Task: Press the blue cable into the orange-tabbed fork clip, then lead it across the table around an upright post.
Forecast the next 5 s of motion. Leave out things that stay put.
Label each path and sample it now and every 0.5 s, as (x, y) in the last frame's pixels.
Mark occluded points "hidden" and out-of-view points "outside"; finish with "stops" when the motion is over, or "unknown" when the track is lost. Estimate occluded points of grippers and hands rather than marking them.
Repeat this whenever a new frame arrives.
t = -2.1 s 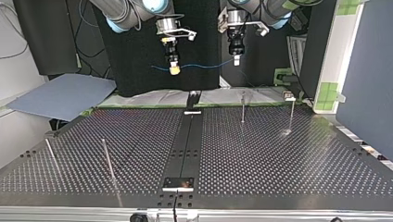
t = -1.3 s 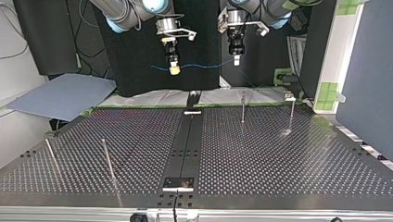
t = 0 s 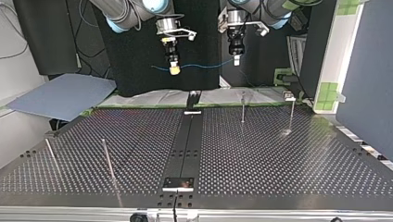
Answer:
blue cable: (223, 64) (223, 64) (223, 64) (223, 64) (224, 63) (225, 61) (225, 58) (226, 56) (228, 56) (230, 59) (231, 64)
robot's left gripper: (237, 64) (237, 64) (237, 64) (237, 64) (237, 64) (237, 64) (236, 60) (237, 59) (242, 56) (248, 54) (251, 60)
robot's right gripper: (176, 71) (176, 71) (176, 71) (176, 71) (176, 71) (176, 71) (178, 71) (179, 64) (179, 66) (184, 70) (187, 72)

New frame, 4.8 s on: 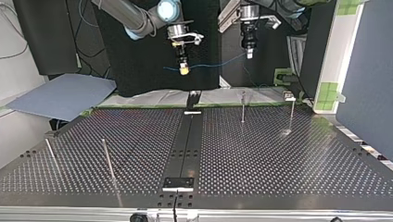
blue cable: (231, 61) (231, 69) (232, 77) (230, 82) (228, 86) (228, 87) (230, 90) stops
robot's left gripper: (250, 57) (252, 68) (255, 74) (252, 83) (250, 87) (251, 89) (253, 95) (254, 89) (256, 93) (257, 98) (256, 97)
robot's right gripper: (186, 71) (188, 75) (186, 83) (181, 86) (179, 86) (180, 87) (181, 89) stops

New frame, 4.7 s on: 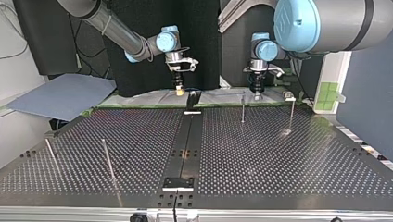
robot's left gripper: (257, 99) (256, 95) (255, 100) (253, 101) (258, 109) (261, 109) (259, 109) (256, 104) (255, 102) (253, 87) (250, 82)
robot's right gripper: (181, 92) (181, 92) (180, 92) (178, 93) (175, 97) (167, 101) stops

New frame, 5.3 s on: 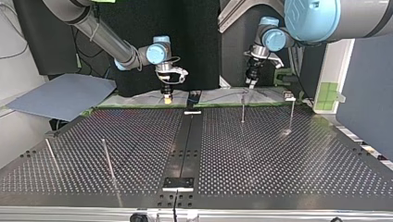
robot's left gripper: (250, 85) (248, 88) (246, 87) (246, 87) (241, 87) (232, 93) (223, 94) (233, 99) (232, 102) stops

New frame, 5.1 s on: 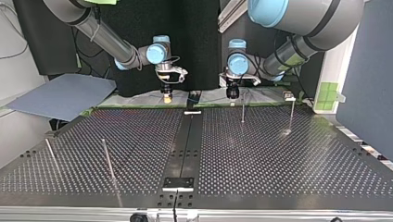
blue cable: (221, 99) (221, 99) (221, 98) (220, 99) (220, 100) (220, 100) (219, 99) (218, 99) (215, 105) (213, 113) (209, 125)
robot's left gripper: (232, 103) (230, 104) (230, 103) (229, 101) (229, 102) (229, 100) (226, 100) (225, 100) (221, 104) (221, 111) (219, 126)
robot's right gripper: (169, 99) (169, 99) (168, 99) (168, 99) (169, 99) (169, 99) (169, 98) (166, 100) (163, 107) (158, 115) (152, 126)

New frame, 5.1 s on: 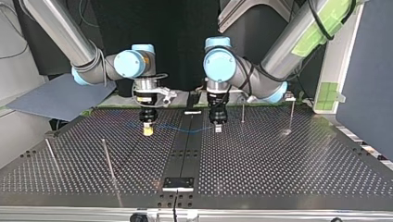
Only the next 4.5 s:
blue cable: (208, 128) (202, 137) (189, 147) (173, 158) (163, 163) (150, 152) (141, 146) (137, 150) (138, 158) (141, 153)
robot's left gripper: (218, 130) (218, 139) (214, 150) (206, 163) (188, 167) (160, 154) (145, 152) (140, 154) (131, 169) (137, 163)
robot's right gripper: (151, 129) (140, 143) (112, 157) (71, 164) (58, 164) (51, 162) (47, 159) (41, 157) (45, 153) (53, 150)

